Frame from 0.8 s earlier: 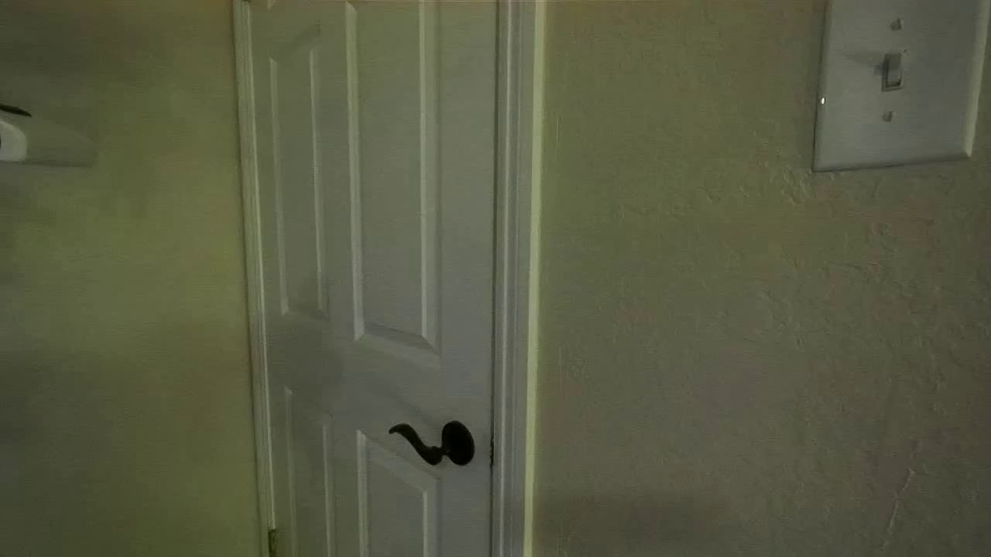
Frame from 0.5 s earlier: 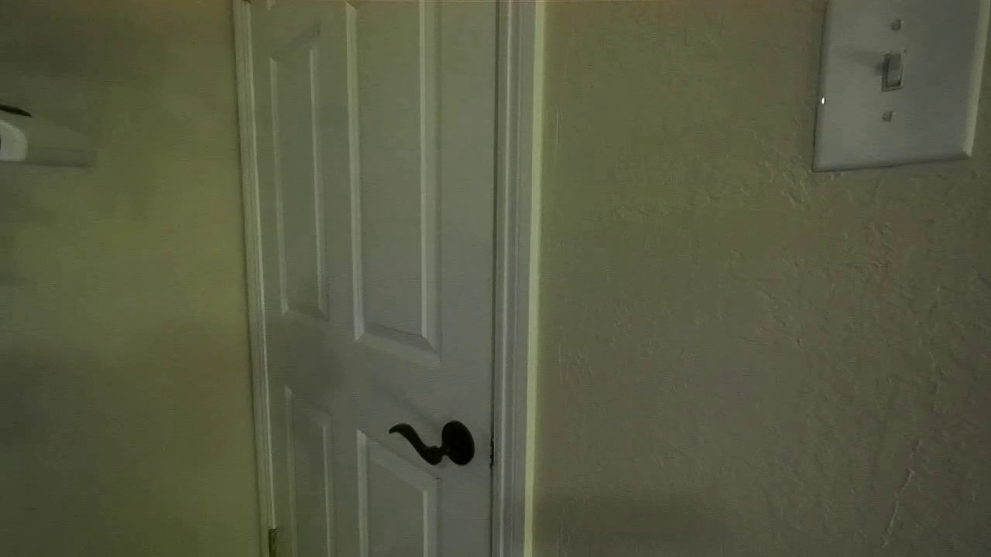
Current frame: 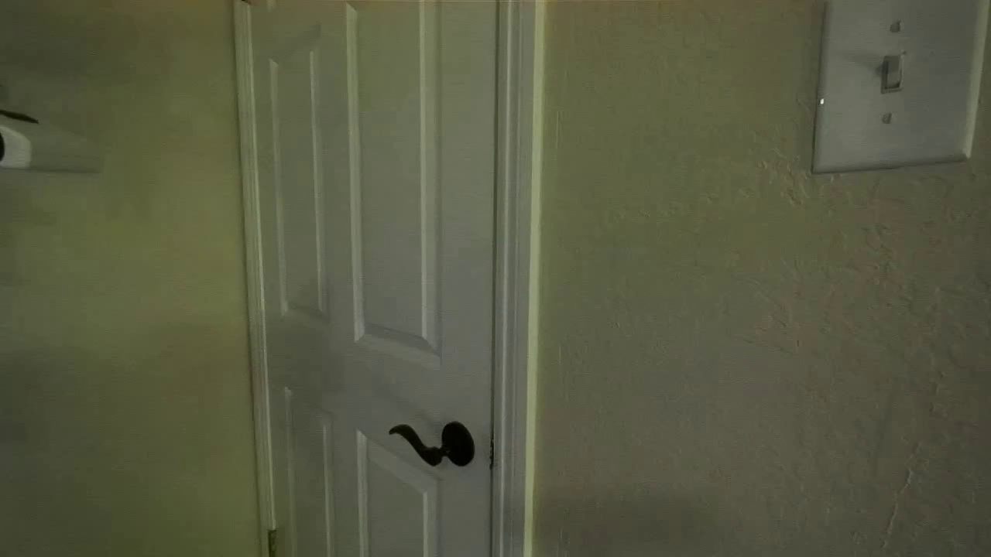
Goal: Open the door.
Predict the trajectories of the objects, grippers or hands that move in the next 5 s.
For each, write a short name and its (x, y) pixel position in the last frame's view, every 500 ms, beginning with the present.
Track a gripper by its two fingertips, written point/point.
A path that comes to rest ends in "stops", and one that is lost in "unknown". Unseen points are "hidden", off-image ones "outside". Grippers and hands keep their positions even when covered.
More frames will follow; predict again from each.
gripper: outside (99, 460)/(102, 404) (268, 440)/(268, 394) (314, 428)/(312, 385) (332, 437)/(337, 391) (359, 464)/(370, 415) (377, 457)/(390, 408) (393, 447)/(402, 416) (400, 440)/(409, 401) (402, 445)/(410, 413) (402, 447)/(408, 428)

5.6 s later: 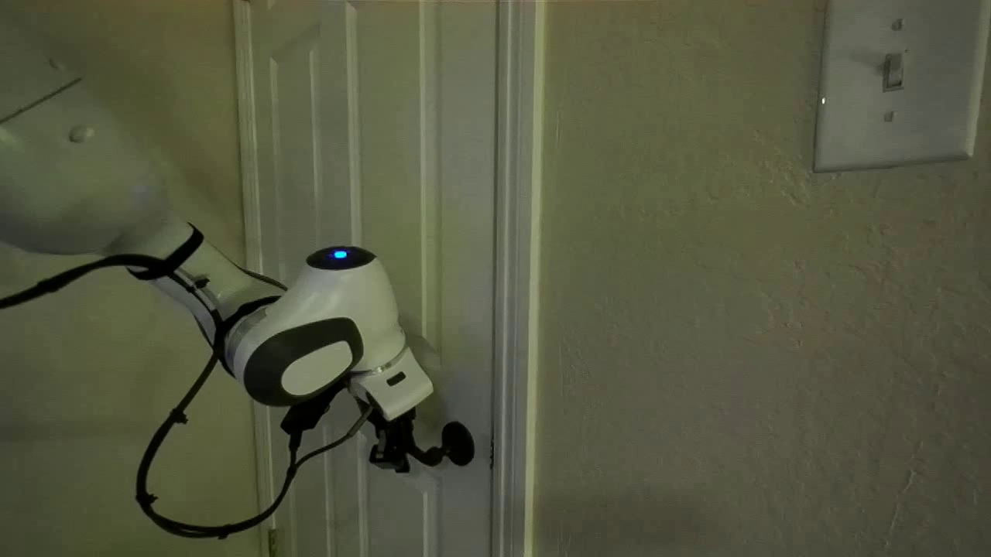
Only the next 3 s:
white panel door with black lever handle: (378, 274) (377, 274) (370, 274) (351, 274) (312, 275) (260, 278) (252, 278)
gripper: (404, 469)/(409, 450) (407, 509)/(412, 488) (395, 501)/(398, 490) (350, 508)/(352, 503) (280, 518)/(291, 497) (180, 527)/(225, 471) (126, 461)/(165, 401)

